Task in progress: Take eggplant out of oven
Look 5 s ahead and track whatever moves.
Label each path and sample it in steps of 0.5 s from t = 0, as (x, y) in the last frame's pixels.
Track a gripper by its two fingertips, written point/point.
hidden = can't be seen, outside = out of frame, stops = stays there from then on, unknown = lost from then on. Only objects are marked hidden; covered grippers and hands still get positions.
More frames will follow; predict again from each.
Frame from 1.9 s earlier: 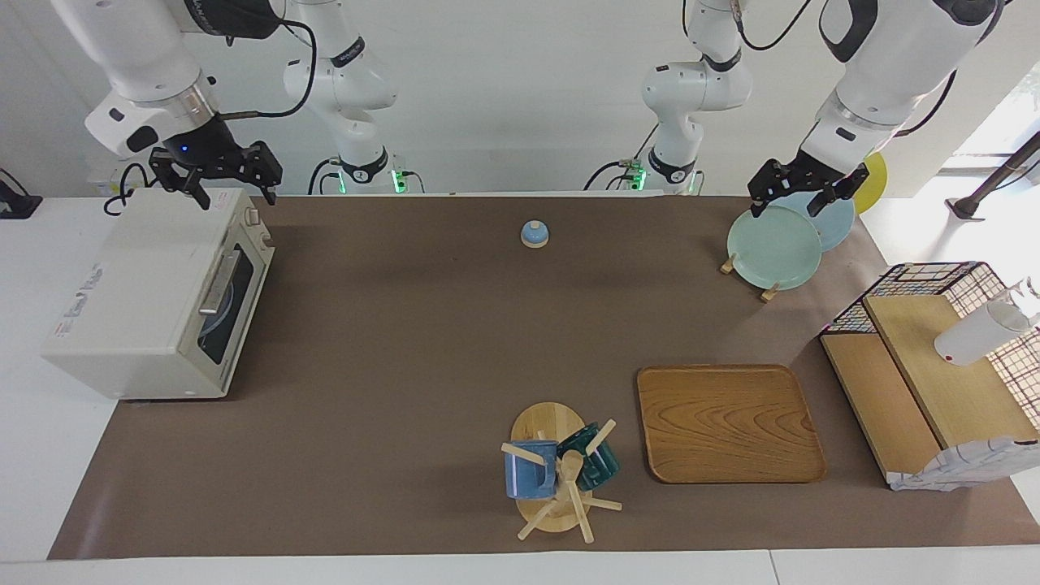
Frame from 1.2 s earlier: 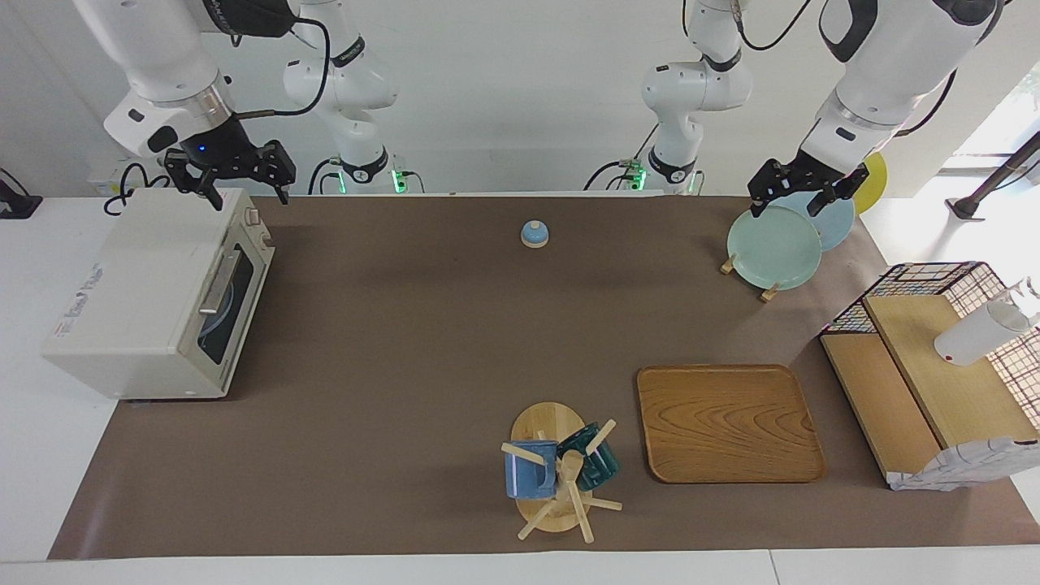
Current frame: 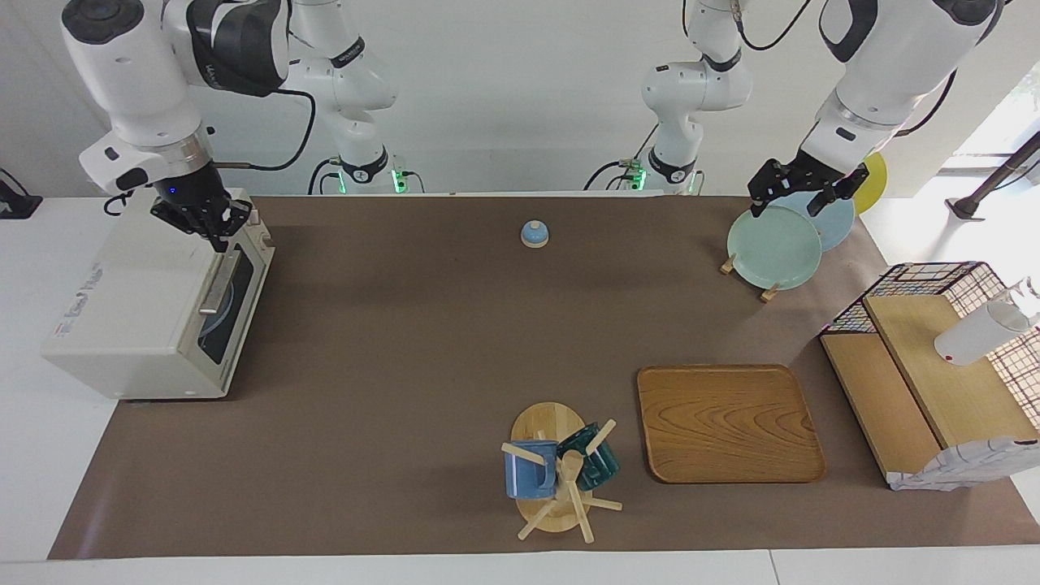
toaster oven door: (229, 310) (229, 310) (229, 310) (229, 310) (229, 310) (229, 310) (229, 310) (230, 310) (238, 311) (253, 314) (273, 323)
robot's right gripper: (201, 260)/(202, 260) (216, 288)/(216, 288) (226, 288)/(227, 288) (231, 285)/(232, 285) (234, 288)/(234, 288) (227, 278)/(227, 278) (221, 281)/(222, 281) (223, 282)/(223, 282) (246, 286)/(246, 286) (287, 302)/(287, 302) (315, 334)/(315, 334)

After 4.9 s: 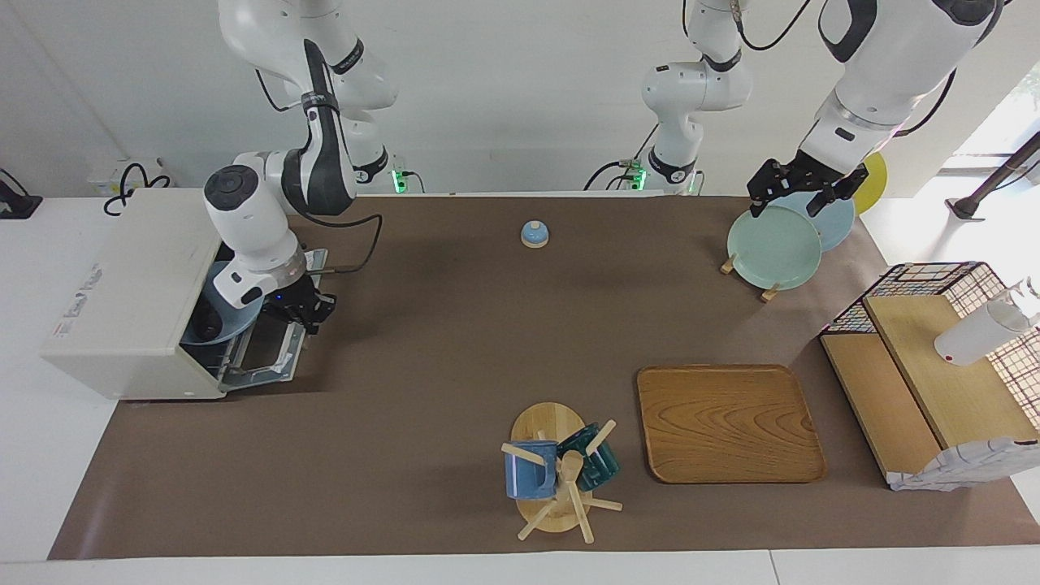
light blue plate: (213, 305) (217, 307) (221, 309) (224, 310) (229, 310) (229, 312) (339, 298) (450, 291) (521, 311) (535, 322) (535, 322)
dark eggplant: (202, 312) (211, 314) (216, 314) (222, 315) (226, 315) (227, 315) (329, 302) (434, 295) (507, 312) (522, 323) (522, 323)
robot's left gripper: (758, 212)/(811, 210) (758, 212)/(811, 210) (760, 212)/(813, 210) (762, 213)/(815, 210) (765, 216)/(819, 214) (772, 218)/(825, 215) (772, 218)/(825, 215) (776, 219)/(829, 215) (785, 220)/(837, 215) (793, 225)/(845, 219) (766, 229)/(819, 225)
robot's right gripper: (312, 331)/(313, 331) (324, 346)/(324, 346) (317, 355)/(318, 355) (261, 322)/(296, 325) (255, 320)/(285, 323) (280, 318)/(283, 318) (373, 294)/(375, 294) (506, 288)/(508, 288) (572, 316)/(573, 316) (568, 310)/(595, 310) (453, 316)/(456, 317)

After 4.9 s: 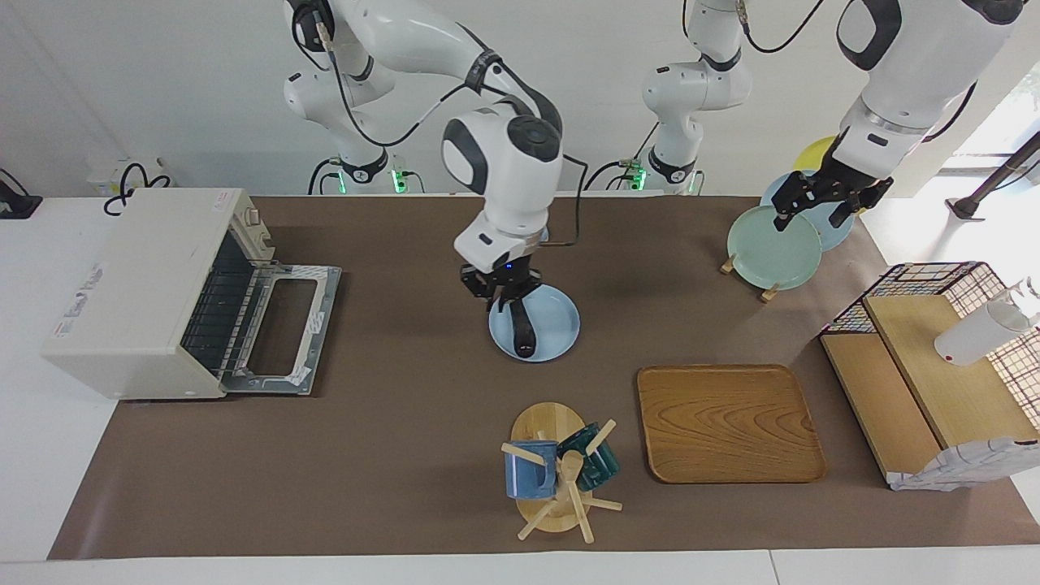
toaster oven door: (283, 328) (283, 328) (283, 328) (282, 328) (269, 321) (243, 313) (229, 310) stops
dark eggplant: (522, 323) (522, 323) (522, 323) (522, 323) (522, 323) (523, 324) (538, 328) (564, 336) (693, 376) (726, 404) (731, 413)
robot's left gripper: (776, 227)/(829, 223) (652, 257)/(702, 253) (538, 300)/(584, 301) (514, 324)/(557, 328) (505, 325)/(547, 329) (507, 325)/(544, 328) (521, 331)/(538, 332) (567, 339)/(585, 339) (687, 376)/(706, 375) (724, 412)/(743, 411) (723, 414)/(742, 413)
robot's right gripper: (471, 312)/(478, 313) (380, 325)/(380, 325) (345, 320)/(345, 320) (330, 322)/(331, 322) (313, 304)/(313, 304) (248, 281)/(249, 281) (224, 276)/(225, 276) (233, 258)/(262, 262) (237, 248)/(295, 250) (243, 244)/(301, 246) (213, 228)/(272, 231)

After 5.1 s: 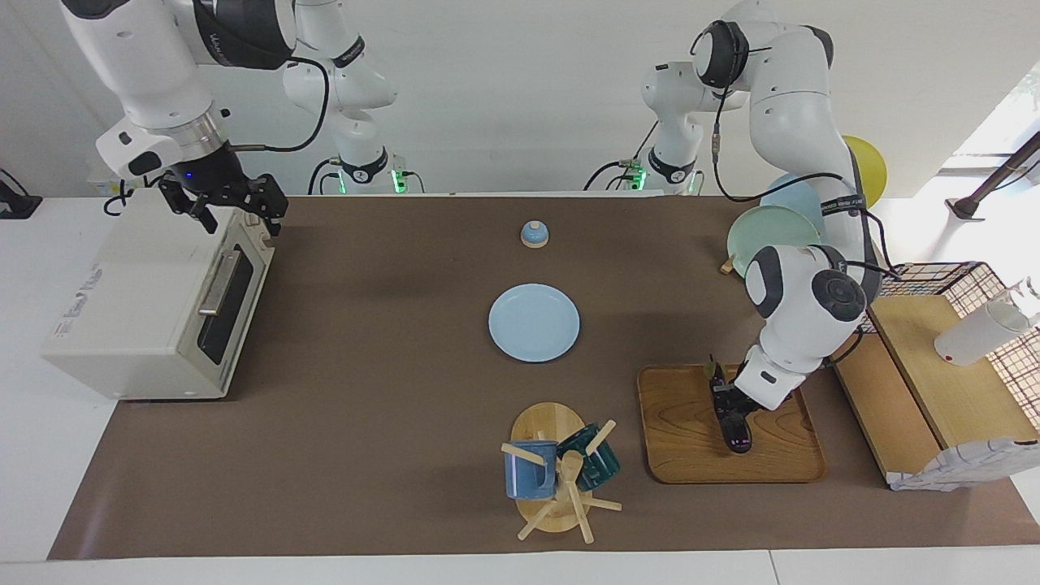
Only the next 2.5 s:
robot's left gripper: (722, 413)/(746, 413) (721, 398)/(768, 397) (768, 324)/(821, 321) (774, 239)/(828, 236) (757, 232)/(810, 229) (753, 228)/(807, 225)

